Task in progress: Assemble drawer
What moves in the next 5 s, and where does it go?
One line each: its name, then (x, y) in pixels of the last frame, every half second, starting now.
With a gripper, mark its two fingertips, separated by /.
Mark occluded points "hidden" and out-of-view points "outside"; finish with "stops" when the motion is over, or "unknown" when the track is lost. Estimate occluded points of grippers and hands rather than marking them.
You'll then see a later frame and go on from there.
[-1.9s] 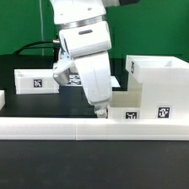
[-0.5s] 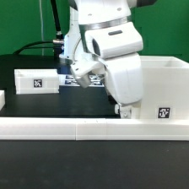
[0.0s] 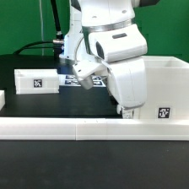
gripper: (126, 119)/(115, 105) (97, 113)/(89, 100) (67, 86)/(66, 79) (62, 81)/(63, 75) (47, 77)/(62, 72) (38, 66)/(64, 64) (35, 67)/(62, 65) (38, 68)/(64, 66) (40, 72)/(65, 71) (42, 84)/(67, 81) (44, 85)/(63, 83)

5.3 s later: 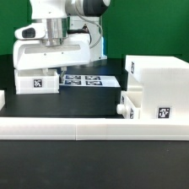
white drawer with knob: (37, 82) (41, 82) (47, 80) (53, 78) (58, 76) (69, 81) (73, 83) (81, 84) (91, 86) (100, 89) (110, 90)
gripper: (49, 84)/(58, 83) (54, 83)/(55, 83) (68, 79)/(70, 79) (69, 80)/(70, 79) (63, 77)/(64, 77) (70, 81)/(70, 81) (72, 82)/(72, 82) (78, 83)/(79, 83) (78, 84)/(79, 84) (93, 87)/(93, 86) (96, 88)/(95, 87)

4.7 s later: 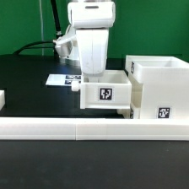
white drawer with knob: (104, 89) (113, 90) (114, 90) (114, 90) (116, 90) (117, 90) (118, 90) stops
gripper: (93, 87)/(93, 87) (98, 88)/(97, 87) (100, 88)/(99, 87) (99, 88)/(99, 88) (96, 89)/(96, 88) (102, 89)/(101, 88) (107, 88)/(106, 88) (106, 89)/(106, 88) (104, 89)/(104, 88) (104, 89)/(104, 88) (106, 89)/(106, 89)

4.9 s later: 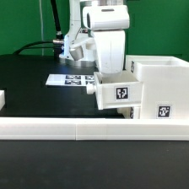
white drawer with knob: (120, 89) (119, 89) (119, 89) (119, 89) (119, 89) (119, 89) (119, 89) (122, 89) (133, 89) (144, 89) (148, 89)
gripper: (106, 89)/(106, 88) (105, 89)/(105, 89) (108, 86)/(106, 79) (92, 67)/(91, 60) (83, 68)/(82, 61) (68, 87)/(66, 77) (83, 95)/(81, 83) (91, 98)/(88, 85) (107, 98)/(102, 86) (118, 99)/(112, 87) (129, 100)/(121, 87)

